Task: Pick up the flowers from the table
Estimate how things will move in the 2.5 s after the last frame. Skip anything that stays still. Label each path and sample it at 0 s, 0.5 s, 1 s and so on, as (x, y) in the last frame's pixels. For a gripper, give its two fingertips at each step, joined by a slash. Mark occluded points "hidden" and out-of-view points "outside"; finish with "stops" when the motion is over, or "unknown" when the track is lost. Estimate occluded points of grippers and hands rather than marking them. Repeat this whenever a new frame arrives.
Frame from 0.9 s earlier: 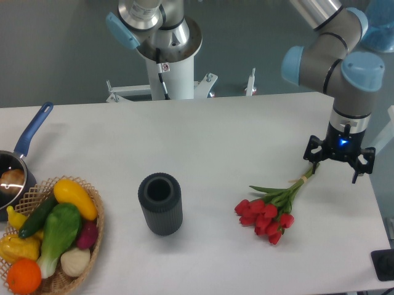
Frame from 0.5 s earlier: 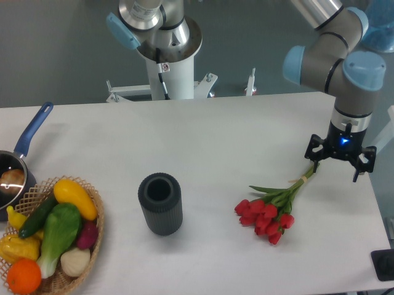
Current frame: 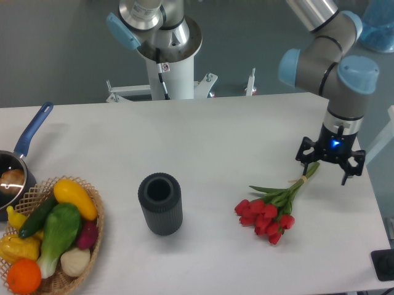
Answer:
bouquet of red tulips: (275, 207) (275, 207) (275, 207) (275, 208) (278, 206) (283, 206)
gripper: (344, 182)/(308, 173) (318, 181)/(286, 171) (308, 194)/(276, 182) (302, 202)/(272, 188) (290, 209)/(278, 202) (285, 204)/(285, 204)

